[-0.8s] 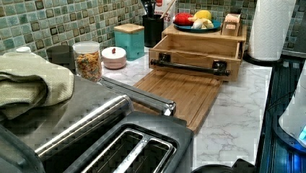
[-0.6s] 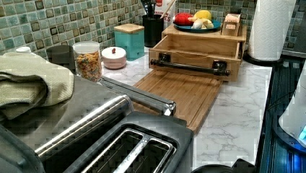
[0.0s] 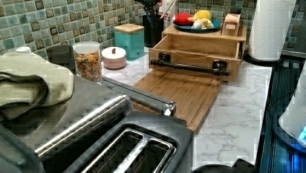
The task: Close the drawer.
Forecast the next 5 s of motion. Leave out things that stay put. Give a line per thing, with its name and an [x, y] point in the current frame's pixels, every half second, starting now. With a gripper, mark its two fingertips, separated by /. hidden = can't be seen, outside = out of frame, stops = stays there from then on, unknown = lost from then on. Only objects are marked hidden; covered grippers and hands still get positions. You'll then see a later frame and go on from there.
wooden drawer with black handle: [196, 57] [196, 57] [196, 57] [196, 57] [196, 57] [196, 57] [196, 57] [196, 57] [196, 57] [198, 54] [202, 47]
black robot gripper: [154, 27]/[153, 26] [155, 37]/[153, 35] [158, 45]/[156, 44] [161, 54]/[159, 52] [164, 62]/[162, 61] [170, 71]/[168, 70] [176, 79]/[174, 78] [178, 78]/[176, 77] [182, 78]/[180, 77] [185, 75]/[183, 74] [191, 65]/[188, 65]

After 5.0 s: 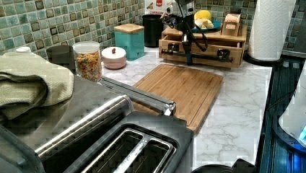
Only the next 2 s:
black robot gripper: [191, 65]/[188, 65] [195, 57]/[192, 56] stops

